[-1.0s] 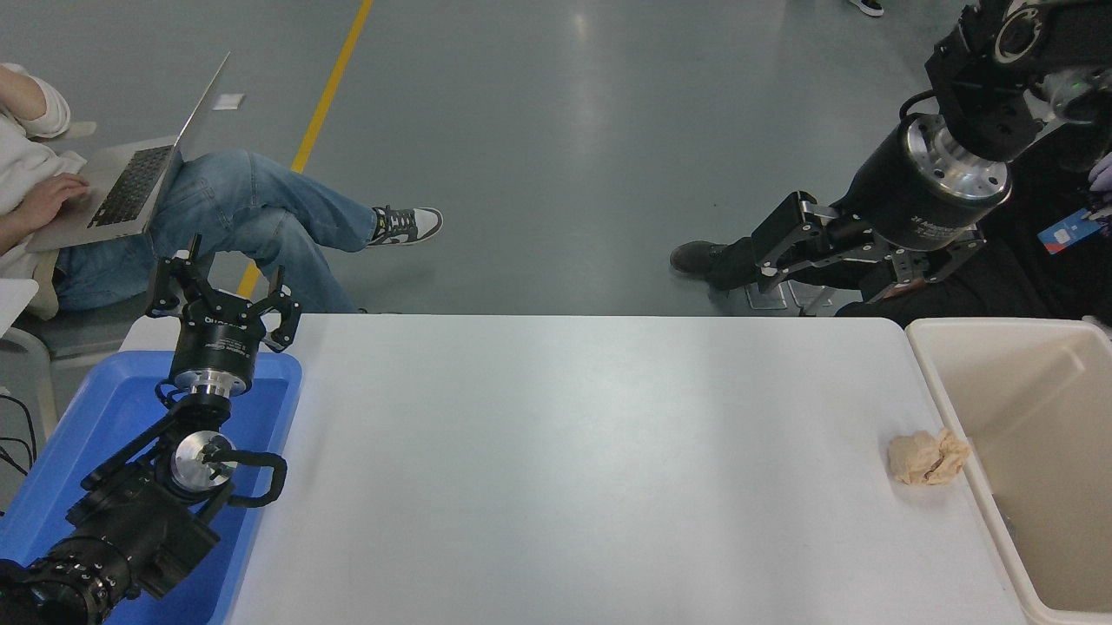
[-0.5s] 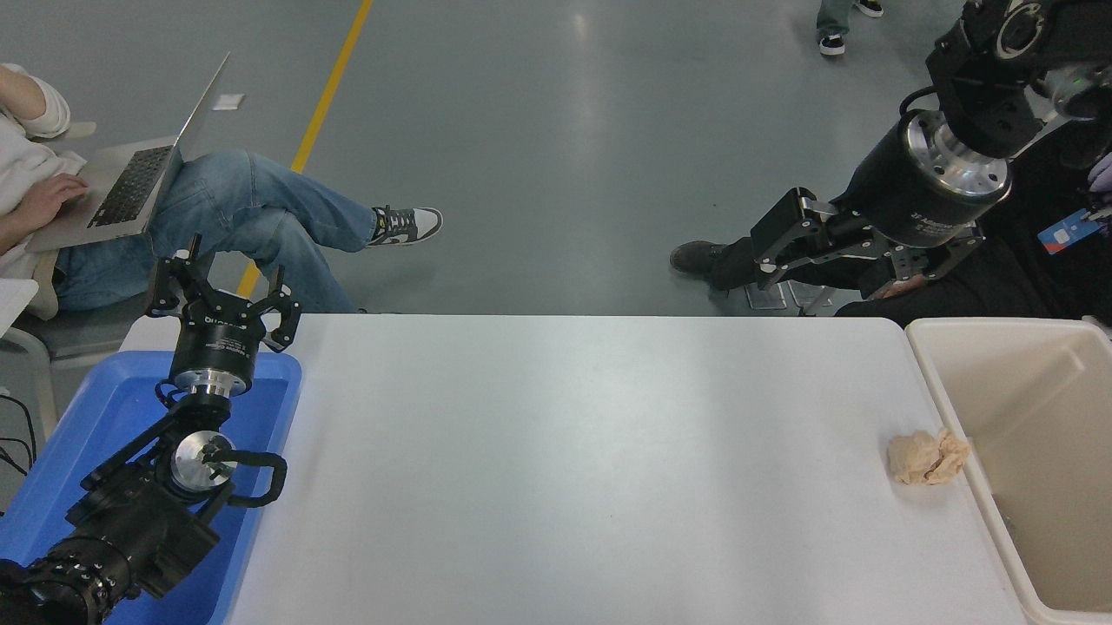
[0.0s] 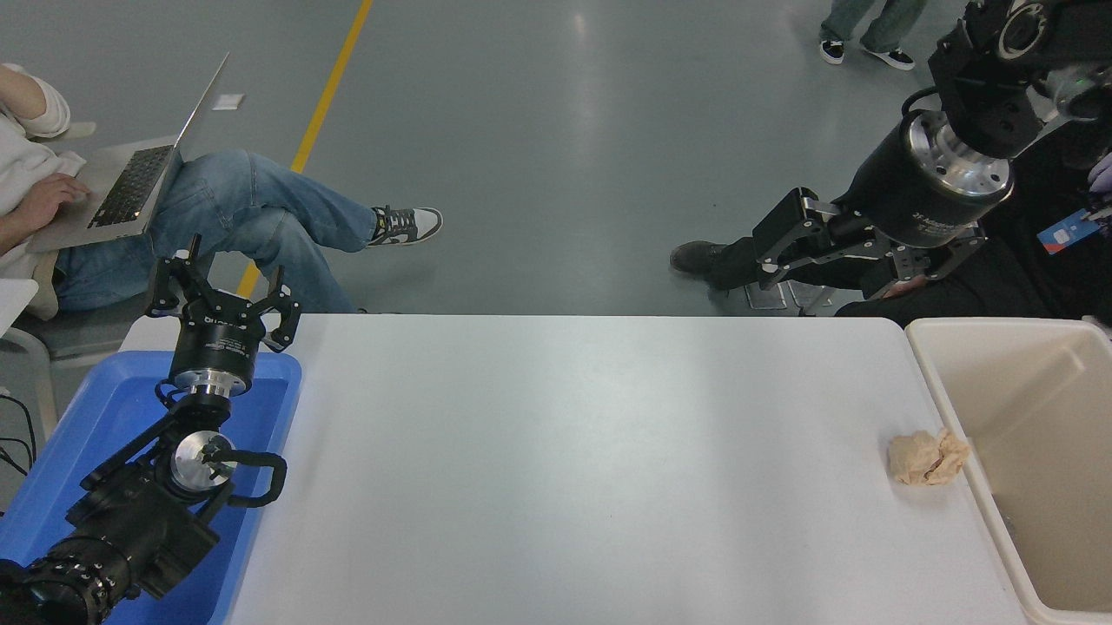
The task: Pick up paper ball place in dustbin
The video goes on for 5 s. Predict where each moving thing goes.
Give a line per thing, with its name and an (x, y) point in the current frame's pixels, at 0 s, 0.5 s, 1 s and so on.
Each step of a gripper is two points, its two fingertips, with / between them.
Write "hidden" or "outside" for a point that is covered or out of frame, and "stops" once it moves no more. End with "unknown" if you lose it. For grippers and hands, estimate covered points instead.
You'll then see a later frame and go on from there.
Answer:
crumpled brown paper ball: (928, 458) (928, 458) (928, 458) (928, 458) (928, 458) (928, 458) (928, 458) (926, 460) (929, 417) (867, 311) (843, 260)
robot's right gripper: (770, 284)/(865, 294) (774, 285)/(869, 295) (778, 336)/(869, 348) (859, 372)/(942, 384) (900, 419)/(977, 440) (916, 445)/(987, 478) (914, 461)/(938, 476) (918, 470)/(918, 470) (926, 430)/(926, 430) (860, 326)/(860, 326) (826, 263)/(826, 263)

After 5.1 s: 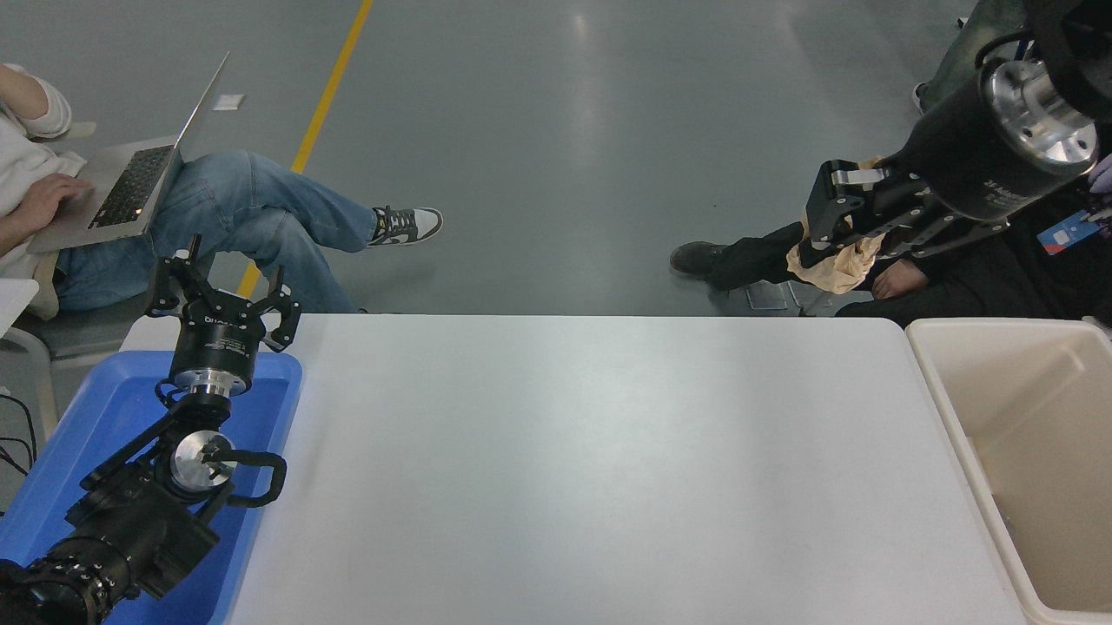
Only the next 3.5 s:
crumpled brown paper ball: (837, 248) (1026, 285) (1099, 381) (1110, 443) hidden hidden hidden hidden
robot's right gripper: (847, 265)/(847, 265) (1034, 293)/(1034, 293) (1103, 393)/(1103, 393) outside outside (1092, 412)/outside (1036, 381)/(1103, 435) (887, 376)/(967, 408)

